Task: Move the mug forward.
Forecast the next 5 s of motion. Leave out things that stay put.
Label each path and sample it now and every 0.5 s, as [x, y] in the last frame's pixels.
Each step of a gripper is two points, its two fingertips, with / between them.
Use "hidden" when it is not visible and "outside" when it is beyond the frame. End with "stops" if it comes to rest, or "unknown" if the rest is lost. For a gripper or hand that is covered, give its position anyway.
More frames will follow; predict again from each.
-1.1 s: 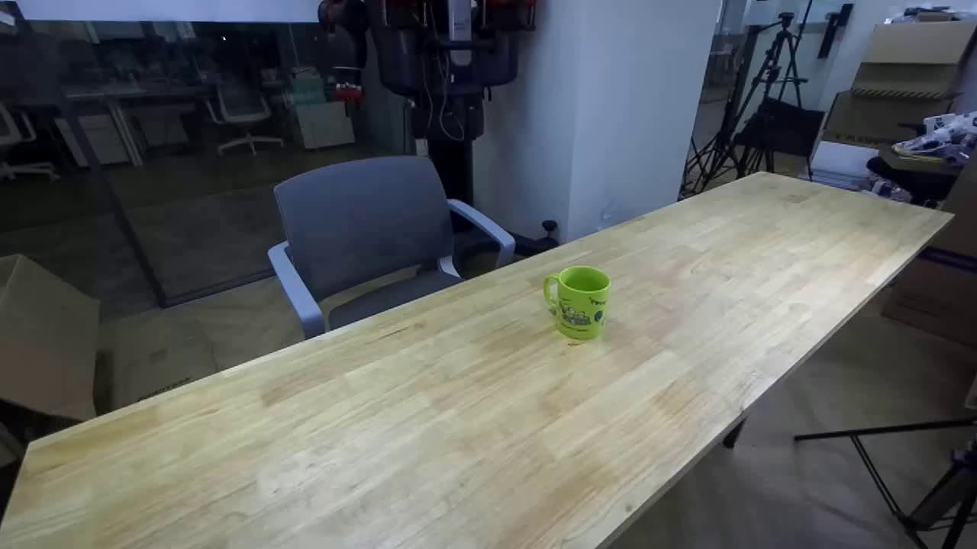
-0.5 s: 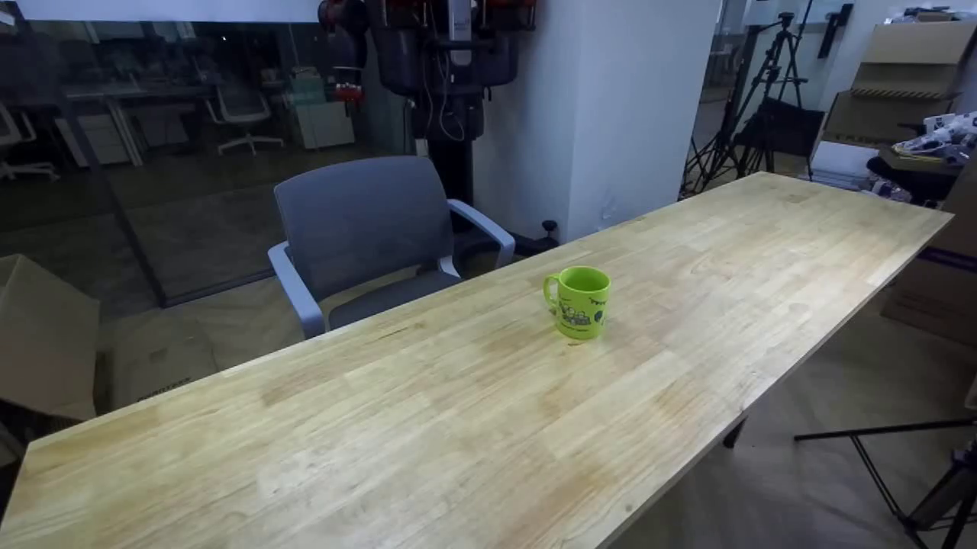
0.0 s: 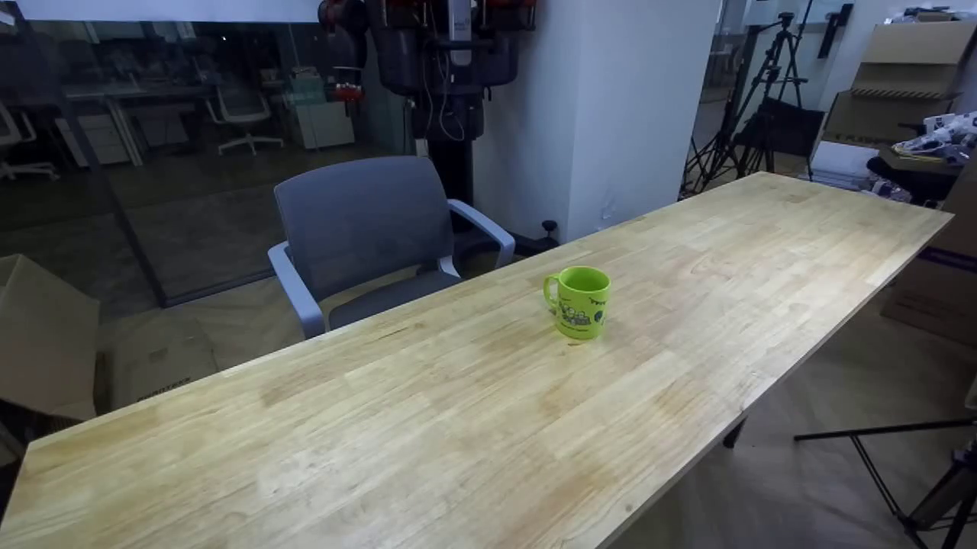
gripper: outside outside [768, 94]/[744, 102] [704, 136]/[685, 145] [663, 146]/[639, 166] [626, 229]/[599, 249] [624, 245]/[599, 265] [616, 263]/[596, 287] [591, 276]/[573, 302] [573, 284]/[558, 306] [564, 294]/[558, 302]

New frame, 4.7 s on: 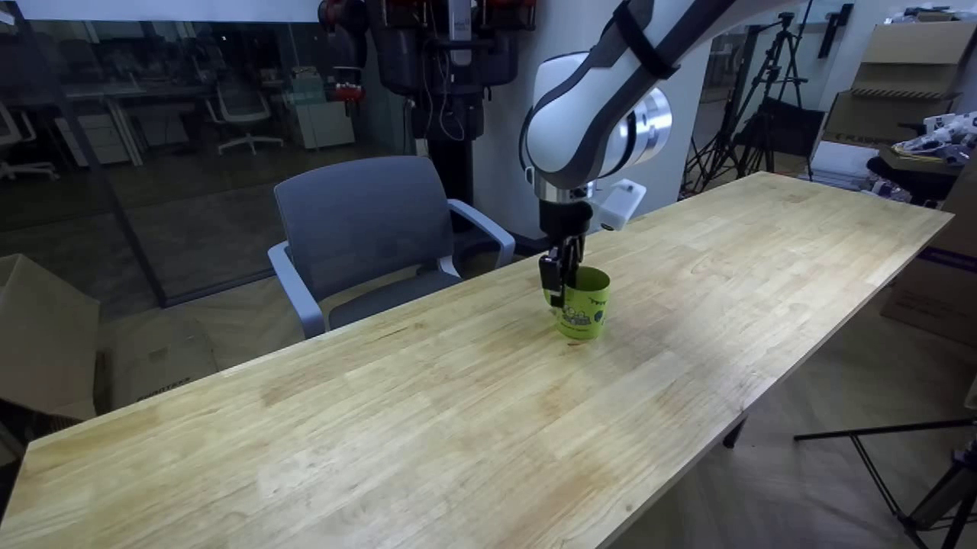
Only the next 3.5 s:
green printed mug: [579, 302] [566, 297] [566, 297] [578, 316] [590, 334] [601, 350] stops
gripper: [568, 290]/[557, 306] [563, 296]/[561, 299] [563, 296]/[561, 299] [567, 307]/[566, 310] [593, 335]/[591, 338] [593, 349]/[590, 353] [597, 353]/[594, 356] [601, 353]/[594, 360]

